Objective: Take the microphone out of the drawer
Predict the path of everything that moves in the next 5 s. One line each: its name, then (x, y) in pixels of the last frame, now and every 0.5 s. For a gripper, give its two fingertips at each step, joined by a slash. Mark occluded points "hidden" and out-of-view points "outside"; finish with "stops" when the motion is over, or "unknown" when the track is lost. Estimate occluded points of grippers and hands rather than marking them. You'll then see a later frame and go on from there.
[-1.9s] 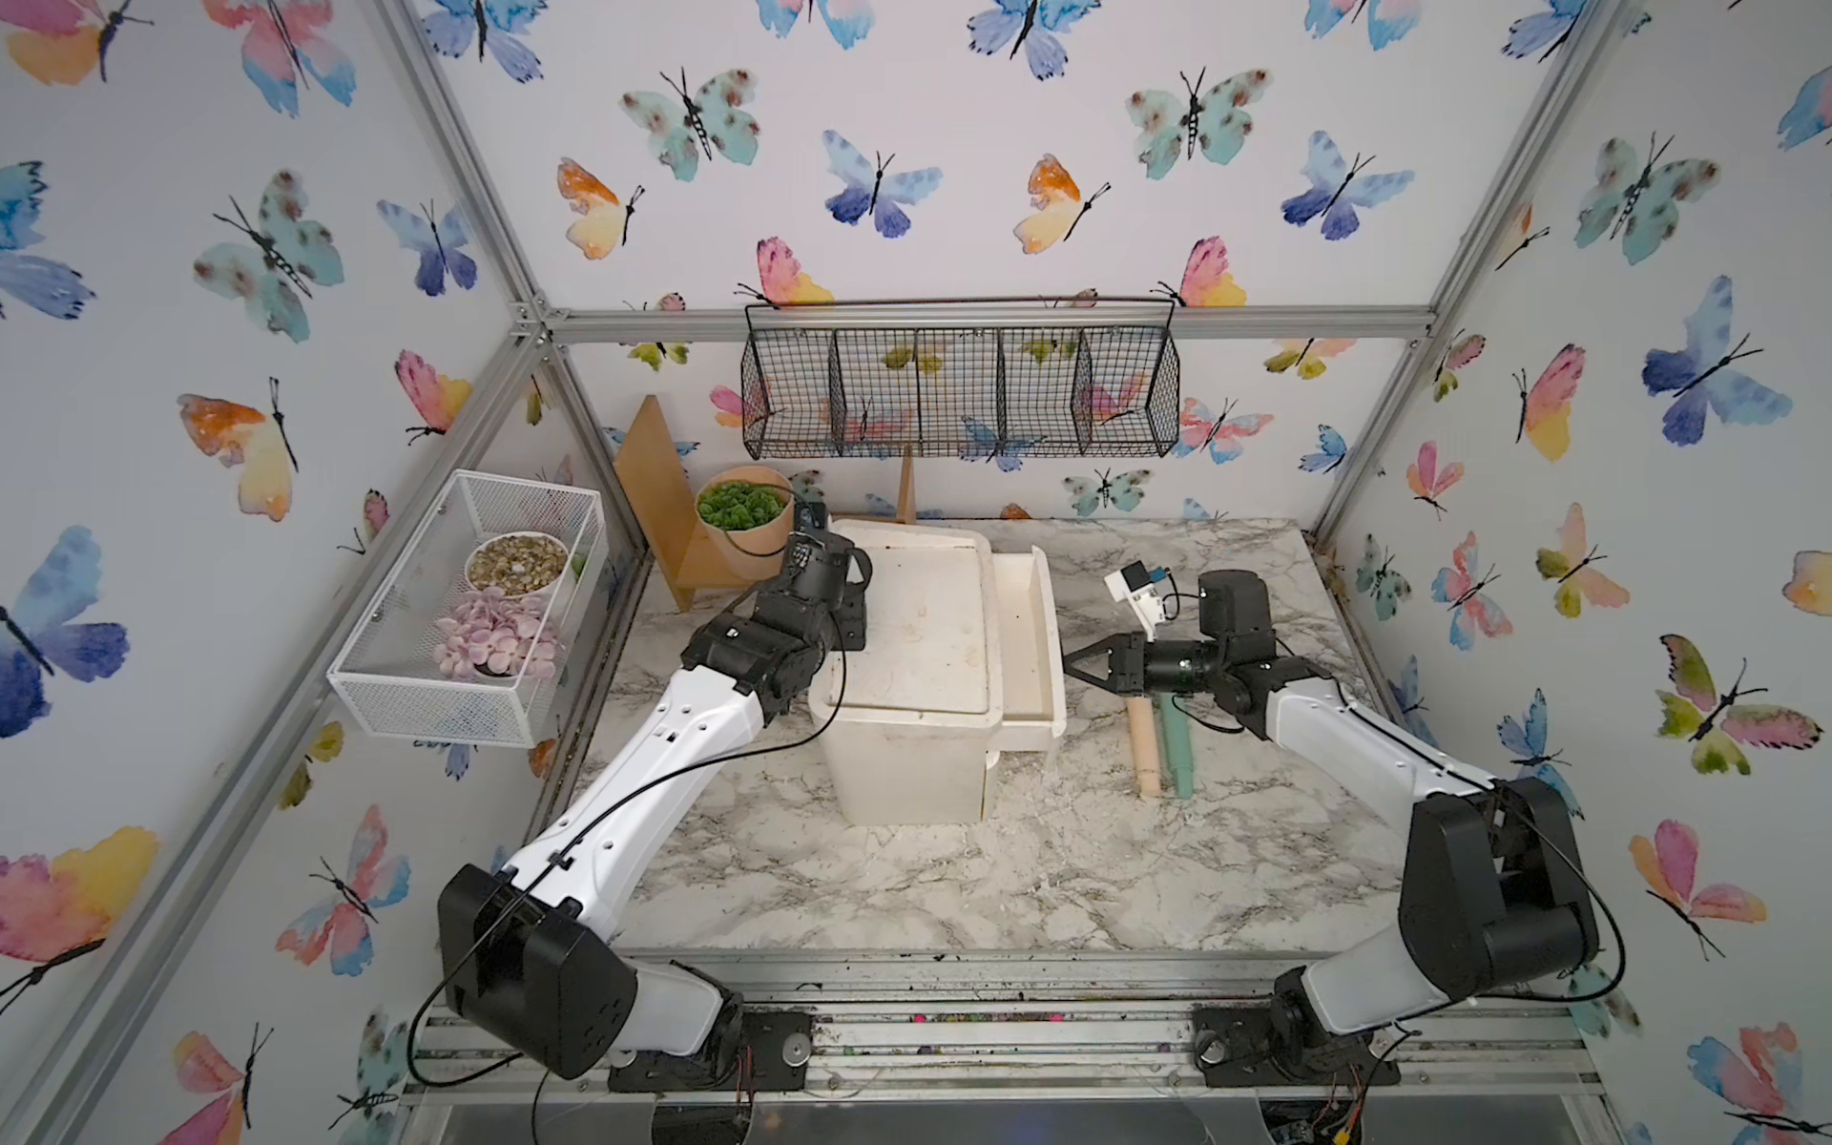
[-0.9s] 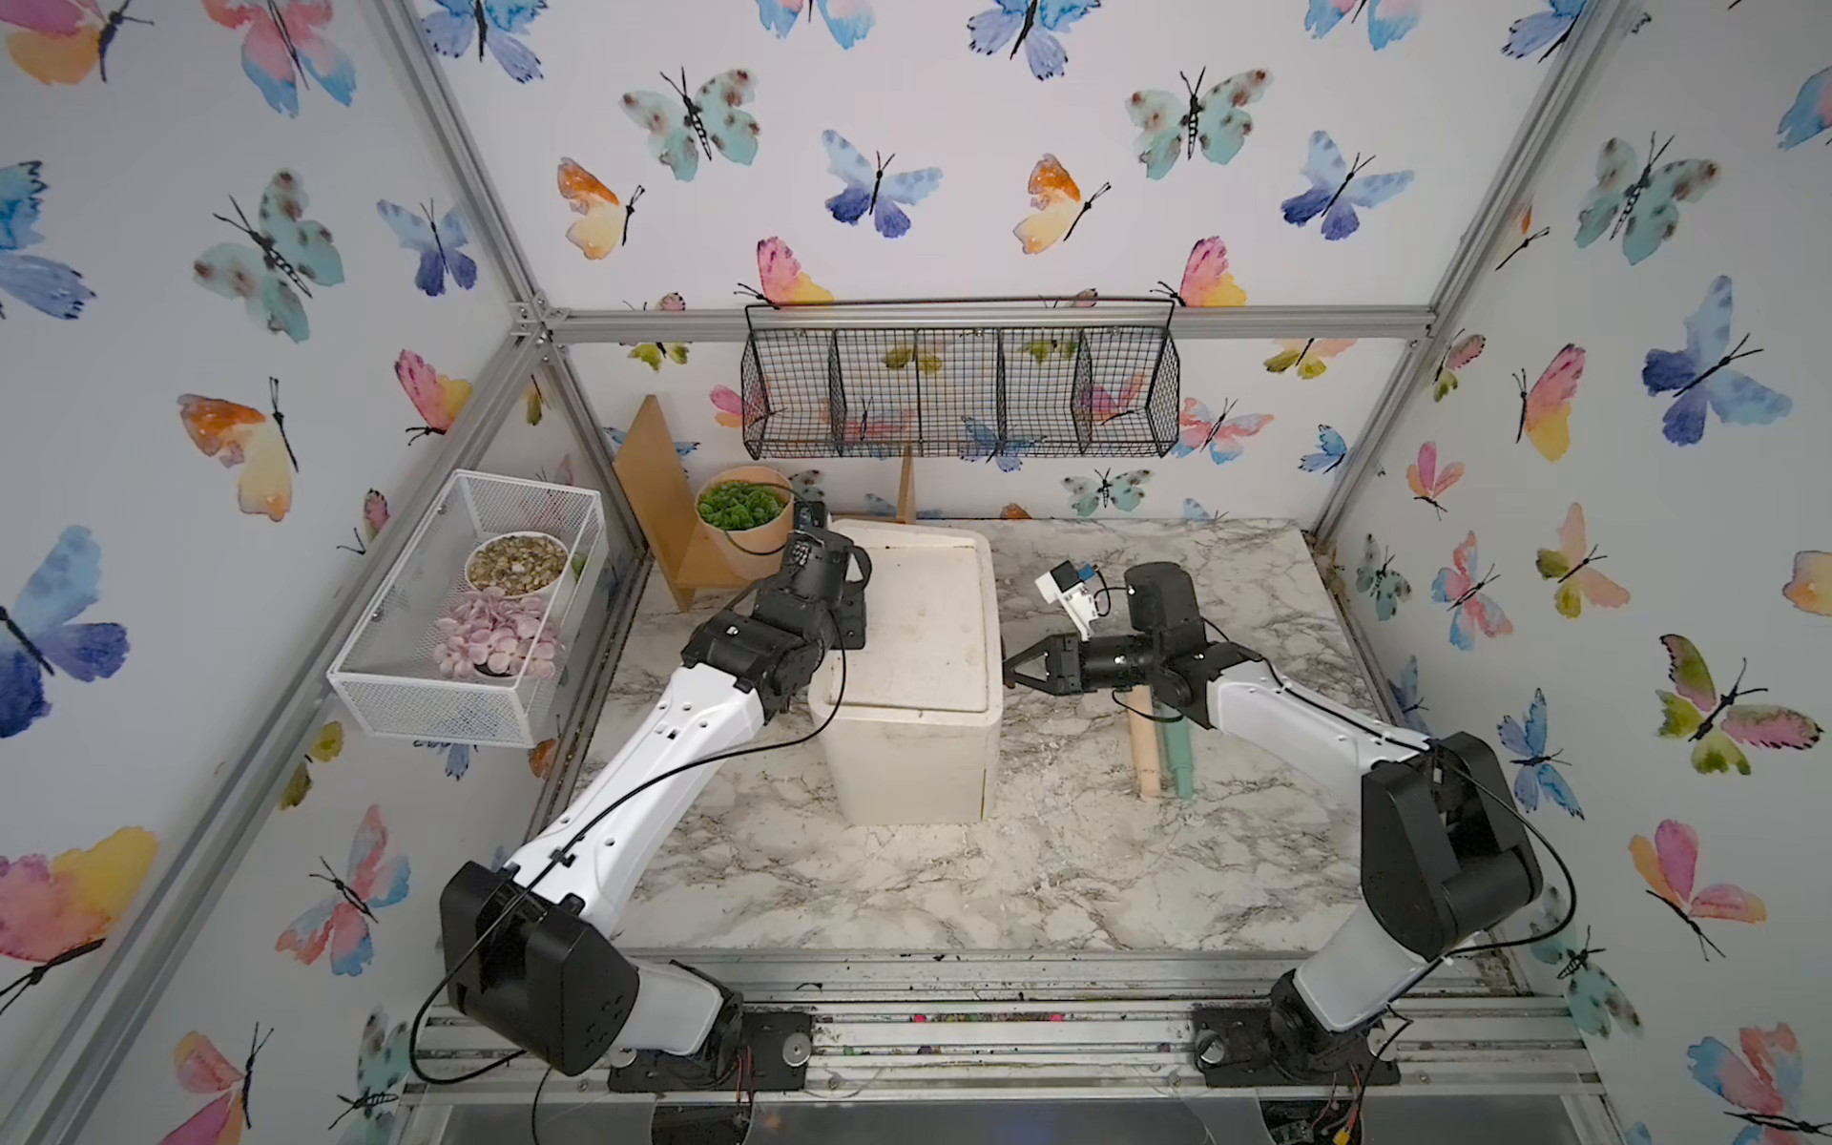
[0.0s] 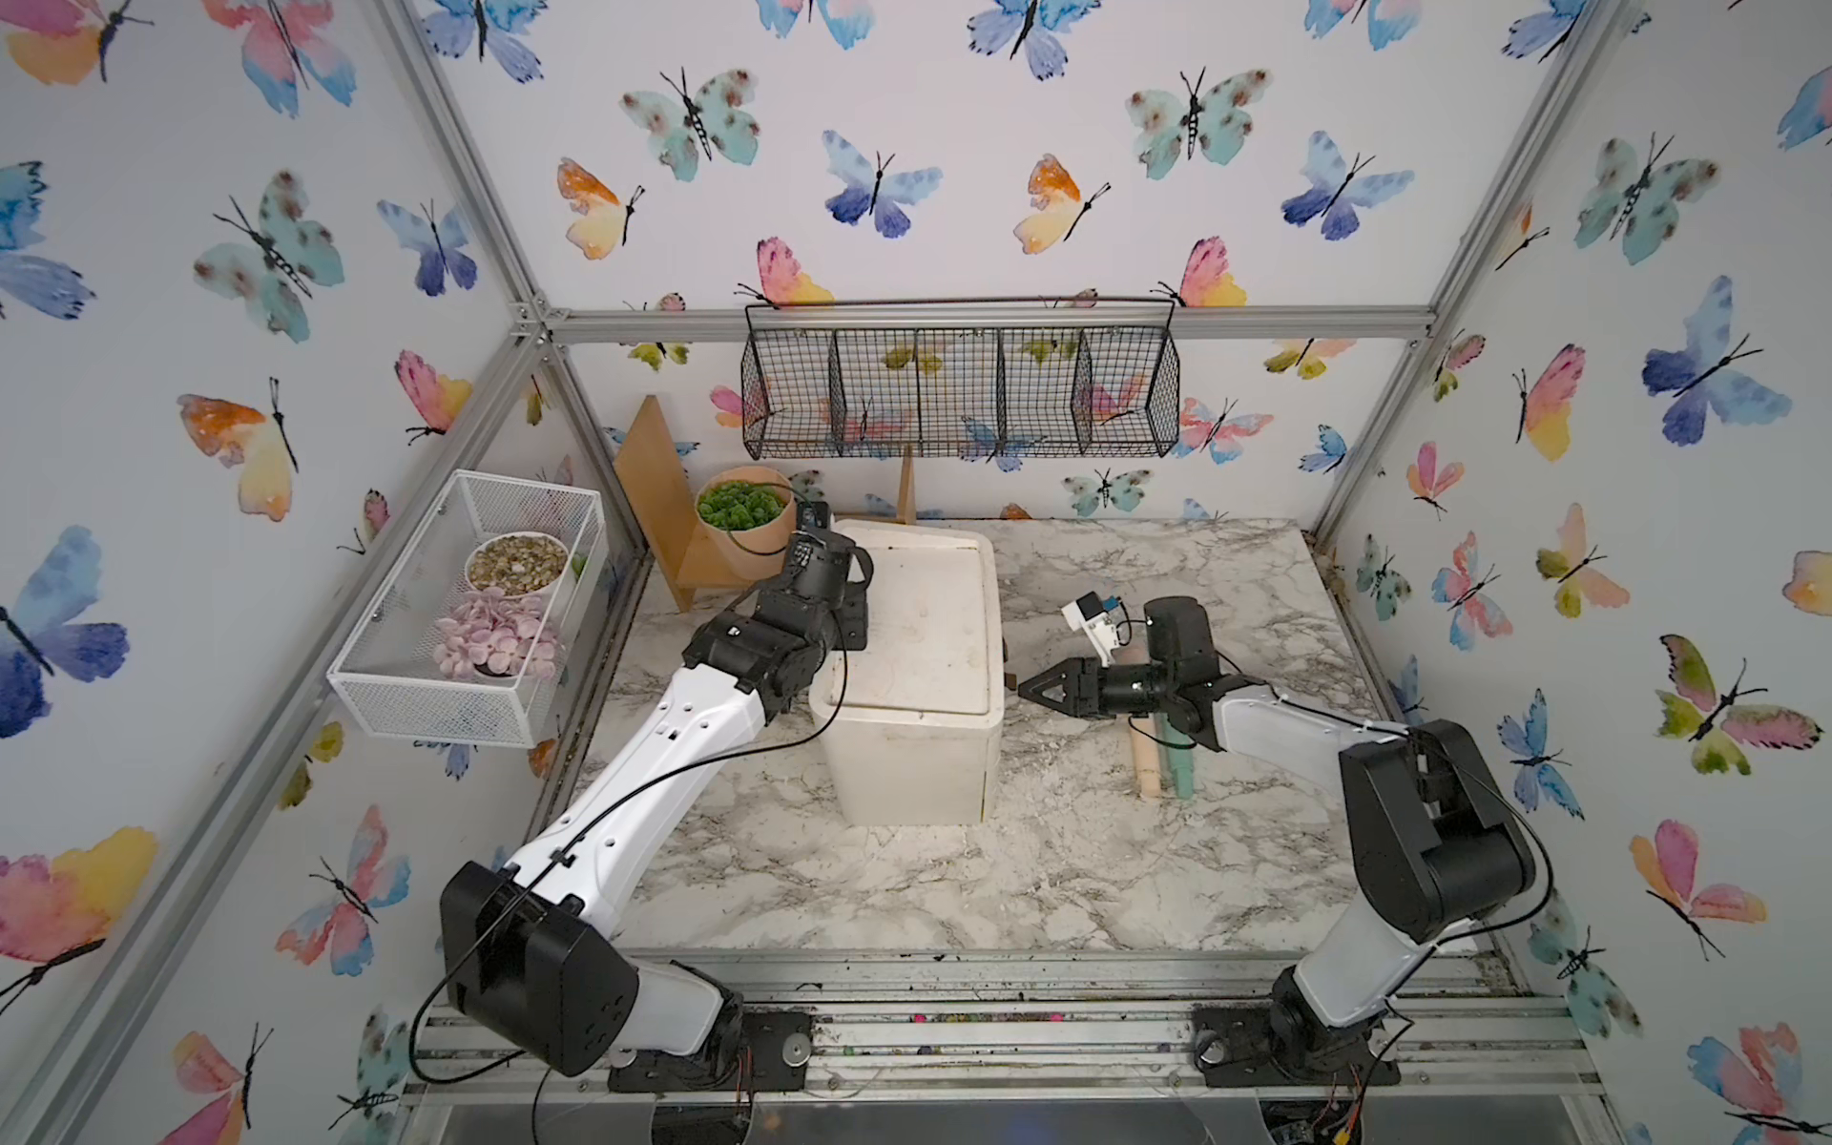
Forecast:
white middle drawer: (936, 687) (940, 687) (944, 687) (954, 687) (988, 685) (1021, 683) (1048, 681) stops
right gripper: (1013, 684)/(1013, 696) (1014, 681)/(1014, 690) (1015, 678)/(1015, 685) (1025, 675)/(1025, 681) (1067, 673)/(1067, 680) (1109, 671)/(1109, 679) (1145, 661)/(1146, 671) (1110, 623)/(1115, 636) (1058, 629)/(1066, 645) (1023, 674)/(1039, 690) (1025, 686)/(1051, 687)

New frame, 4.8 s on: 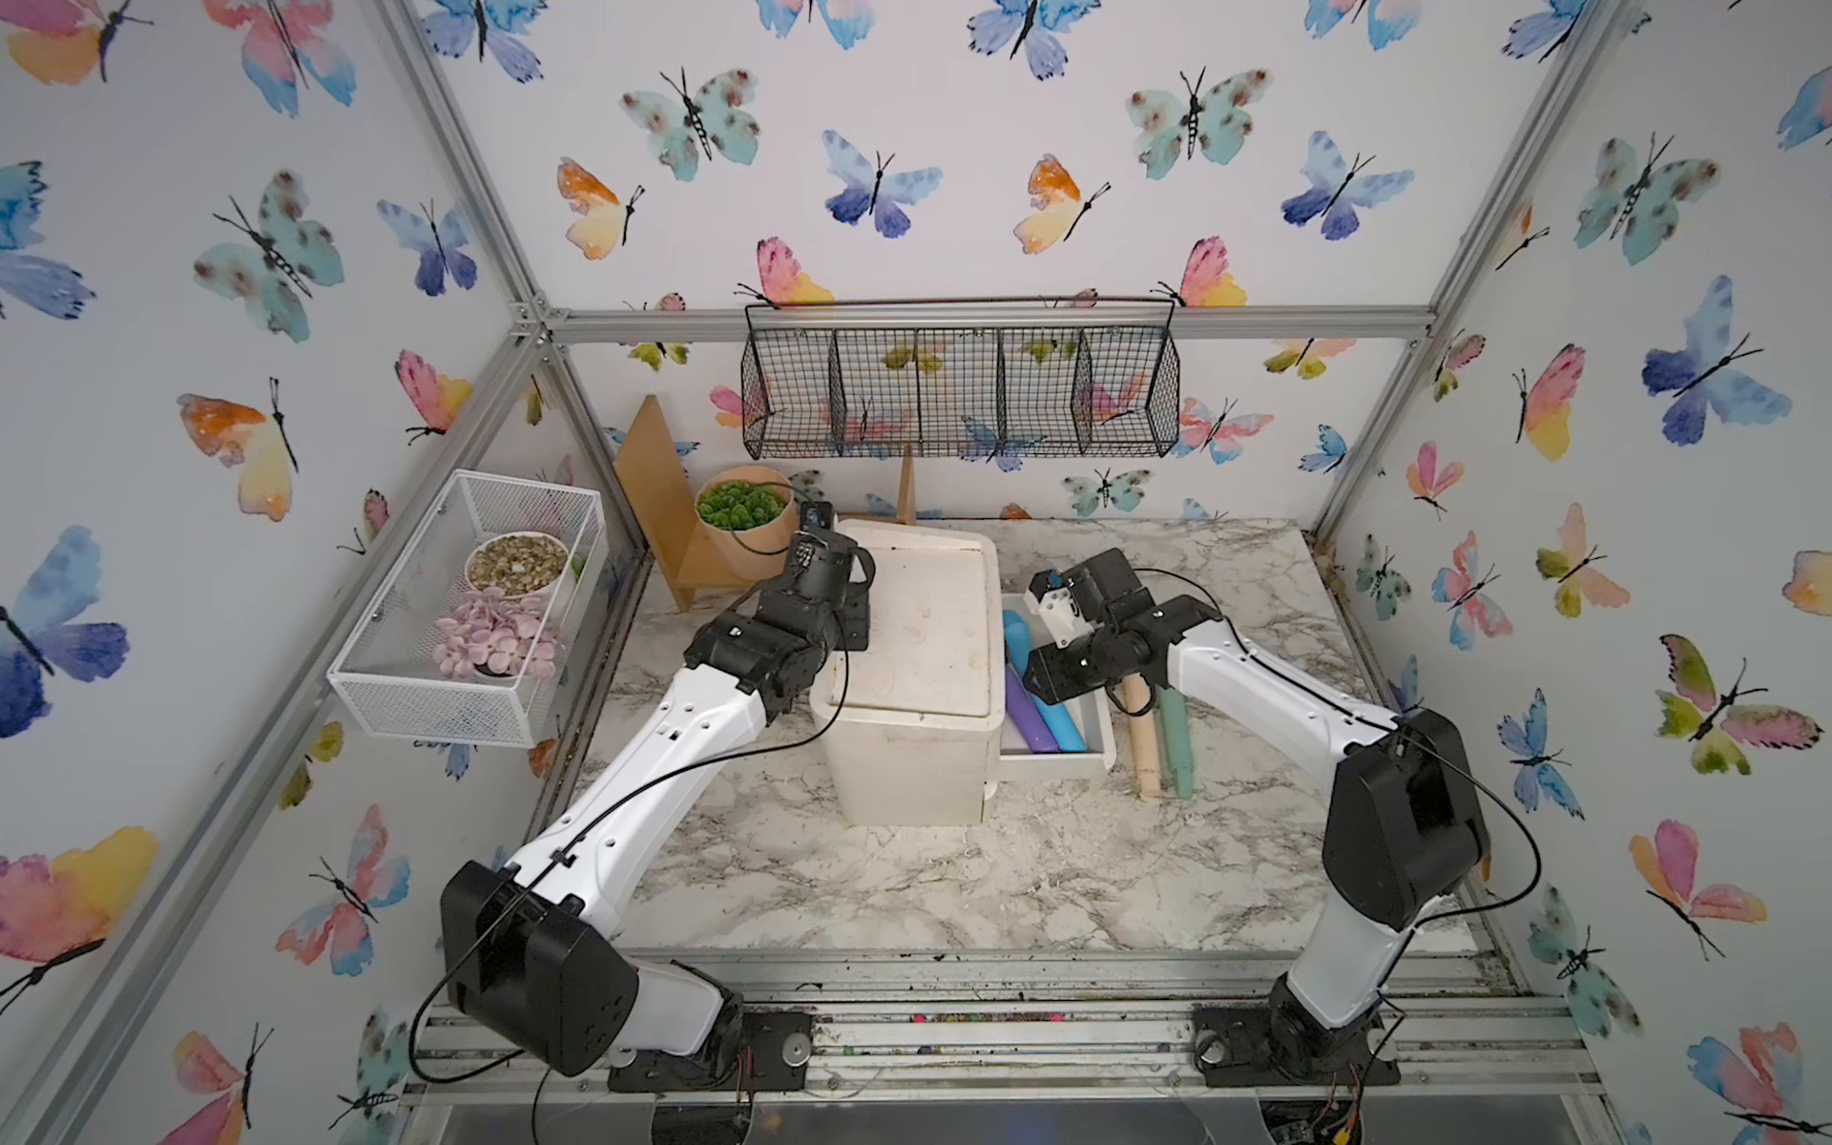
blue microphone: (1042, 681) (1042, 681) (1042, 681) (1042, 681) (1043, 669) (1045, 647) (1062, 607) (1128, 598) (1219, 641) (1220, 689) (1210, 718)
right gripper: (1025, 681)/(1048, 690) (1025, 691)/(1054, 684) (1026, 695)/(1056, 684) (1030, 692)/(1056, 681) (1031, 682)/(1058, 671) (1033, 661)/(1062, 653) (1050, 627)/(1079, 618) (1116, 621)/(1145, 613) (1205, 653)/(1234, 650) (1206, 693)/(1234, 690) (1195, 716)/(1224, 713)

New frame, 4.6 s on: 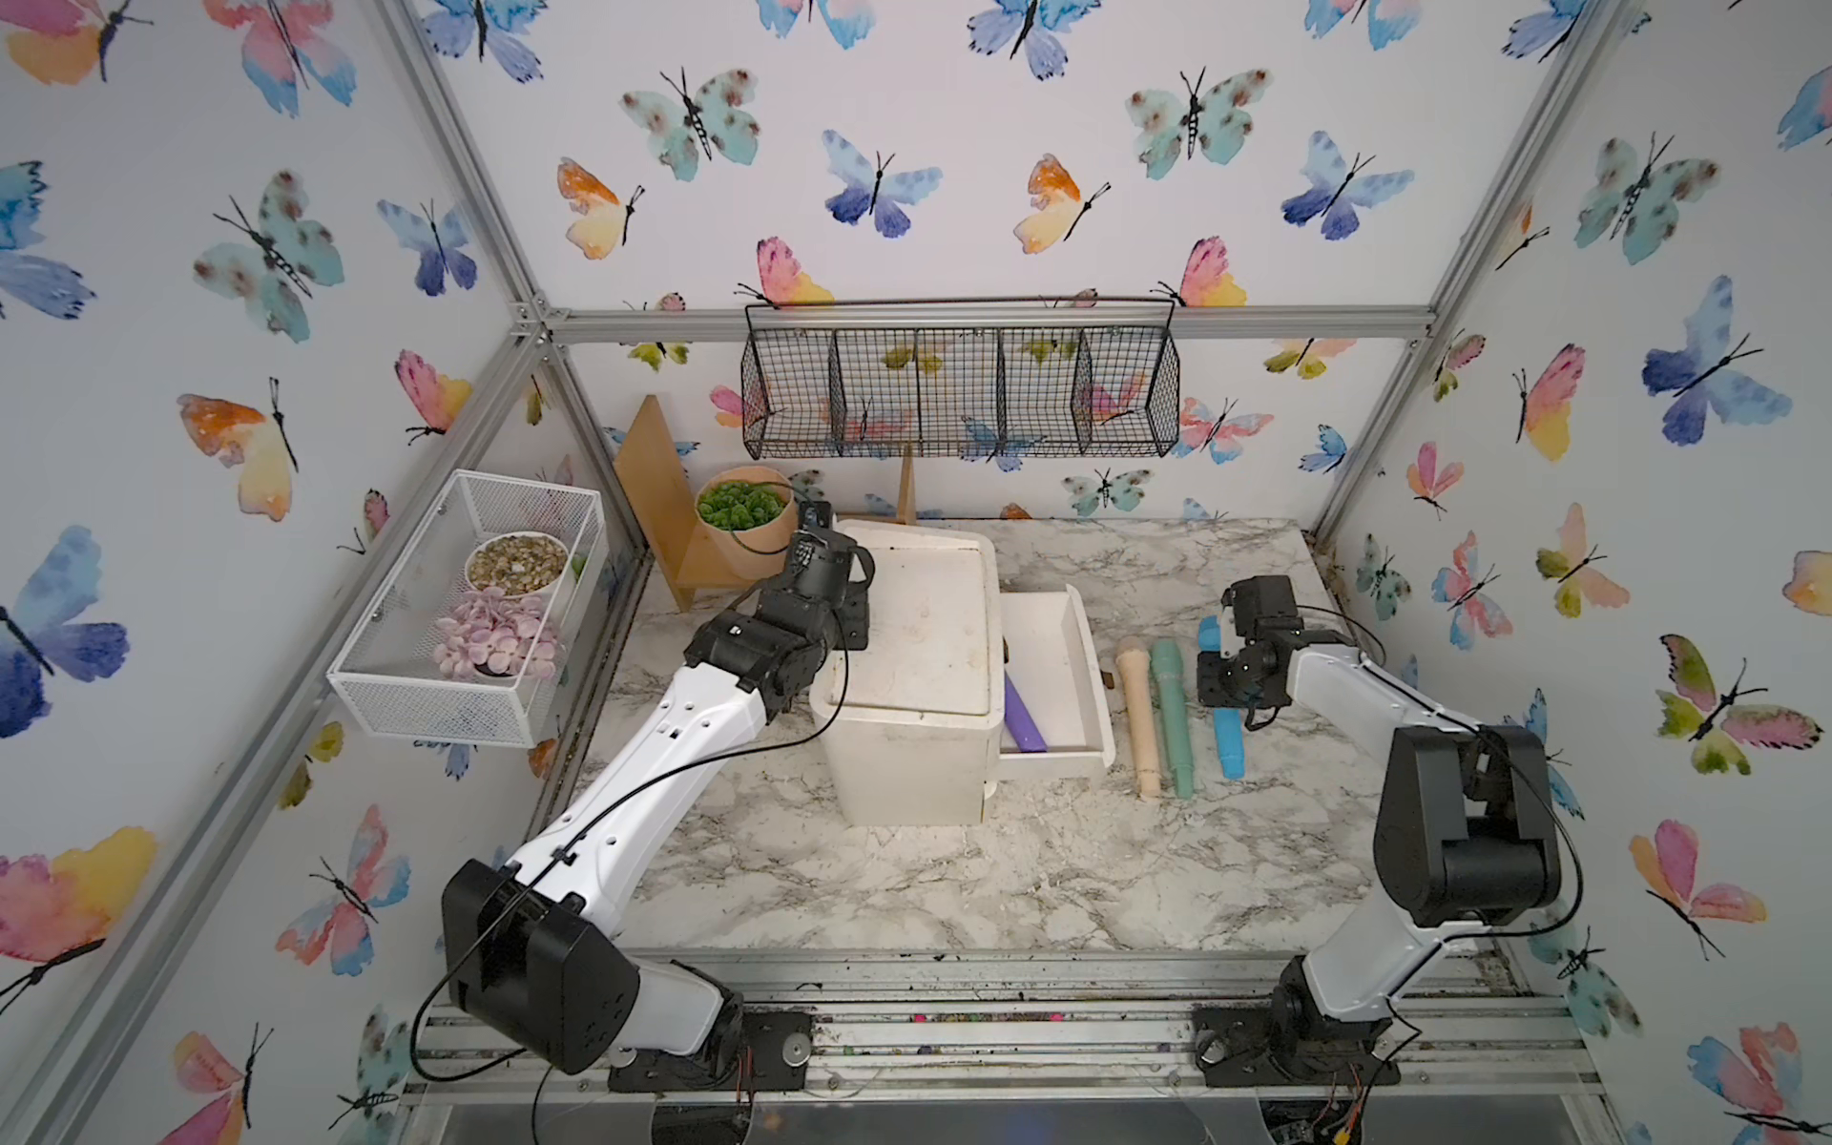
right gripper: (1205, 698)/(1234, 696) (1194, 718)/(1222, 716) (1191, 718)/(1225, 716) (1187, 683)/(1216, 685) (1167, 622)/(1183, 639) (1076, 634)/(1088, 653) (1033, 672)/(1049, 690) (1013, 694)/(1033, 714) (1007, 703)/(1034, 711) stops

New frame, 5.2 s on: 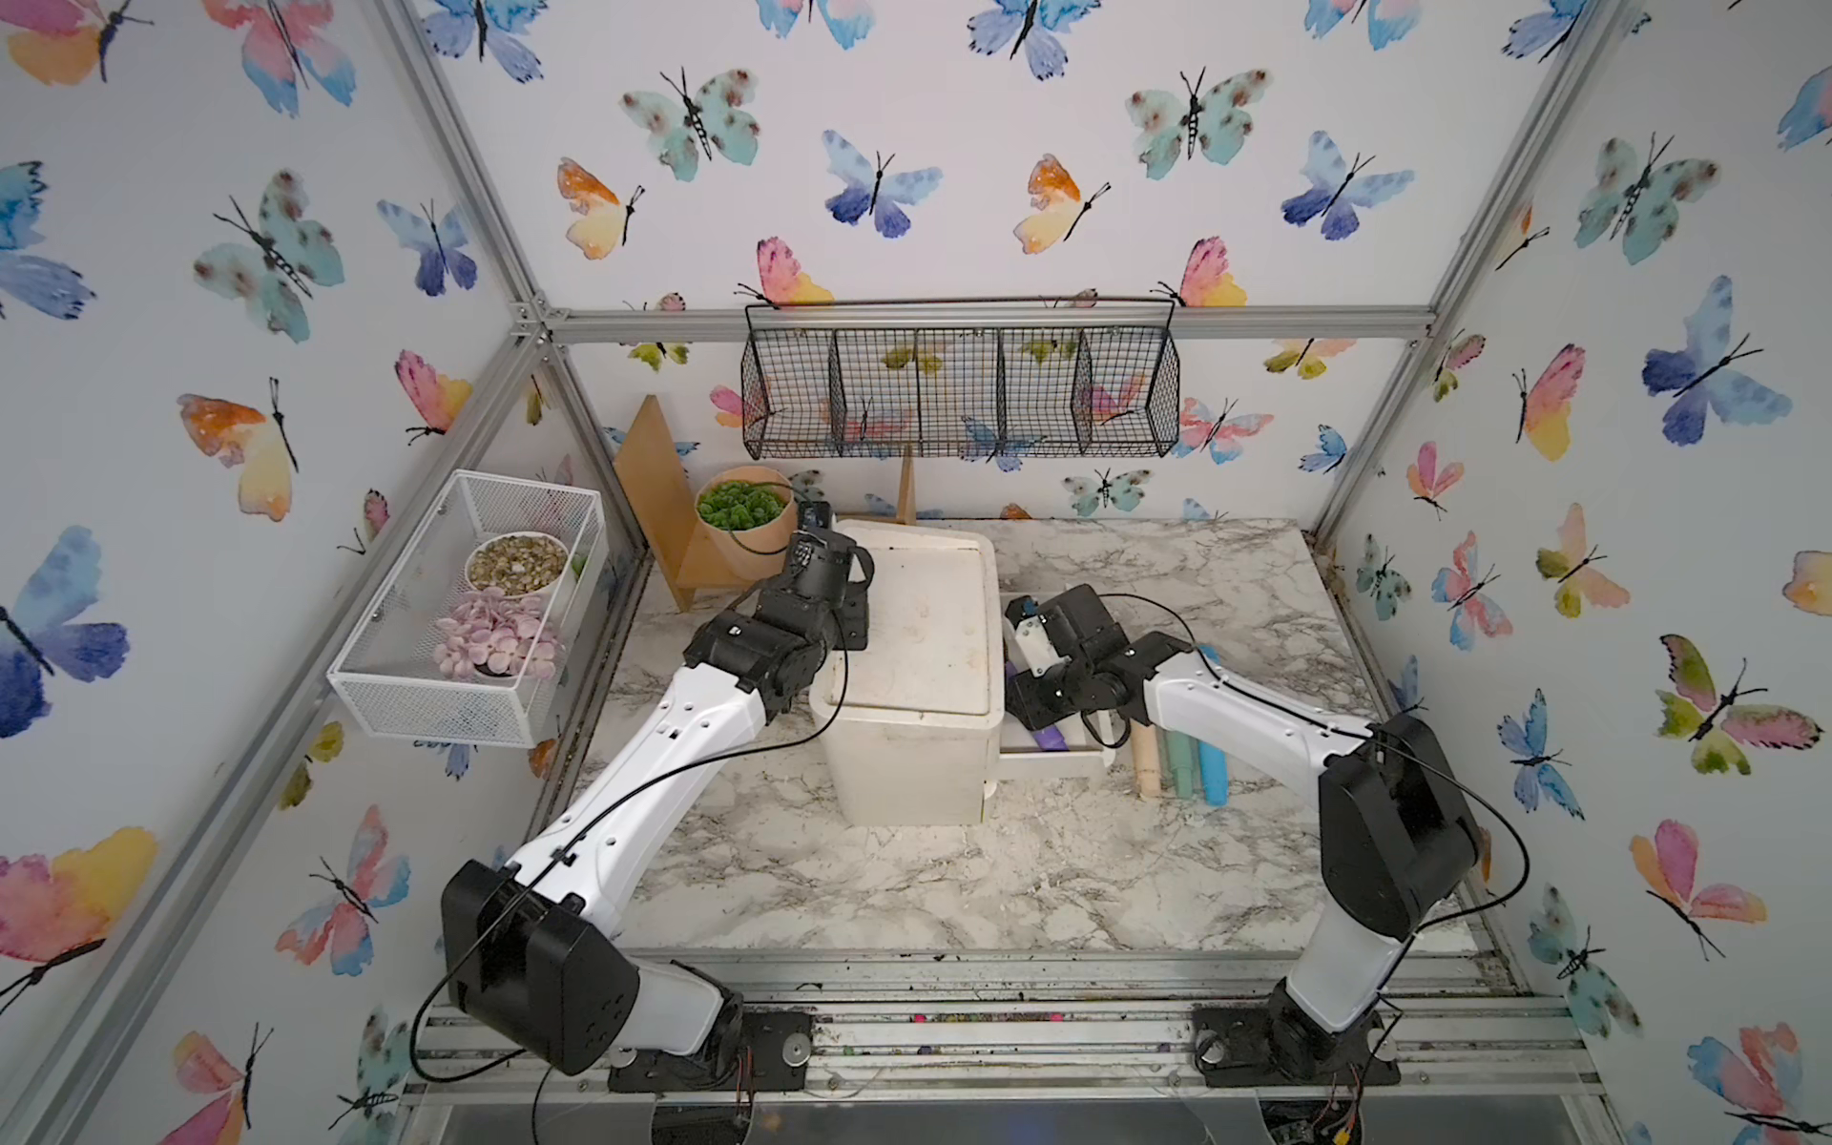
purple microphone: (1022, 690) (1033, 679) (1040, 671) (1045, 664) (1053, 643) (1112, 641) (1187, 649) (1234, 674) (1247, 702) stops
right gripper: (1016, 713)/(1042, 701) (1025, 702)/(1054, 690) (1035, 695)/(1063, 682) (1042, 690)/(1068, 676) (1052, 673)/(1078, 659) (1108, 669)/(1134, 658) (1178, 671)/(1206, 666) (1223, 692)/(1250, 690) (1234, 718)/(1261, 716) stops

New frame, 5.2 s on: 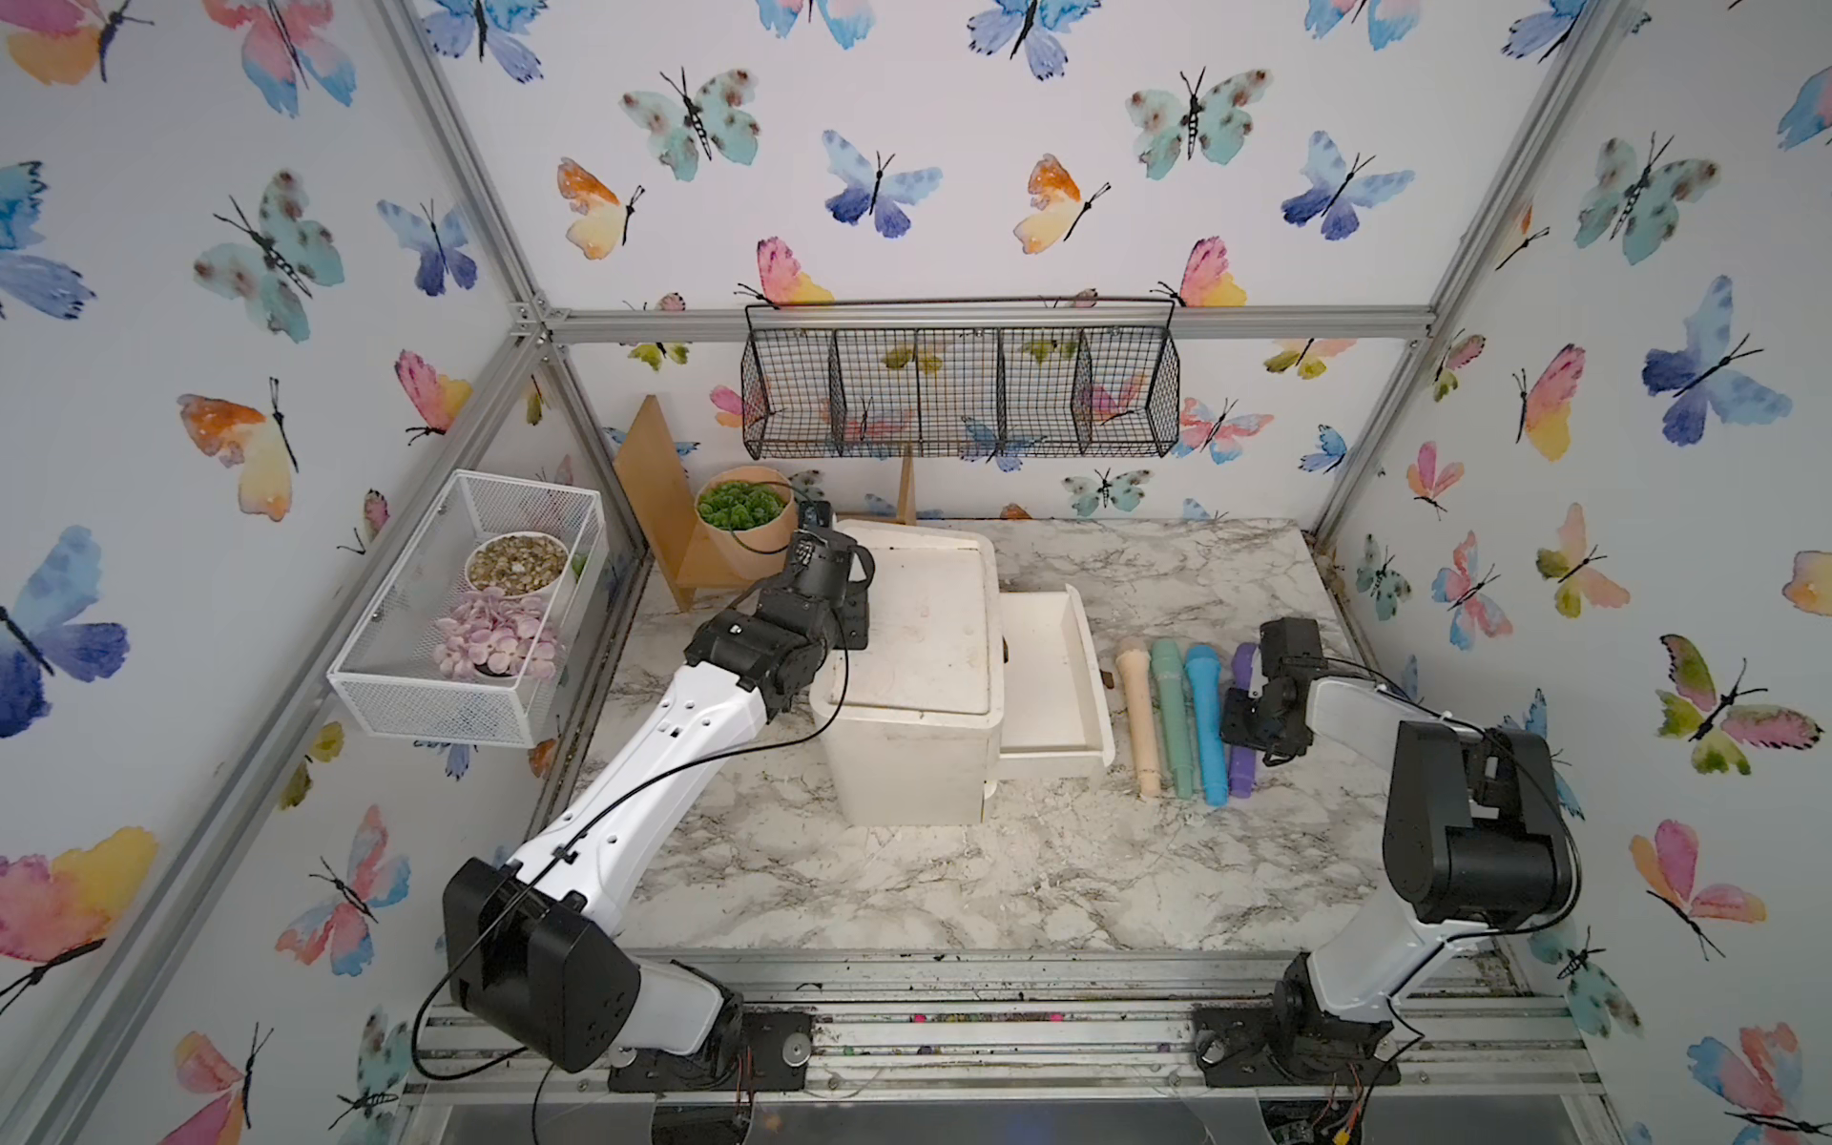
white middle drawer: (1048, 681) (1048, 681) (1048, 681) (1046, 681) (1041, 681) (999, 682) (948, 687) stops
right gripper: (1225, 730)/(1259, 730) (1228, 690)/(1257, 698) (1175, 661)/(1184, 676) (1134, 678)/(1136, 686) (1106, 676)/(1106, 685) (1056, 677)/(1056, 686) (1008, 685)/(1008, 693) (1000, 690)/(1000, 698) (1002, 702)/(1004, 713) stops

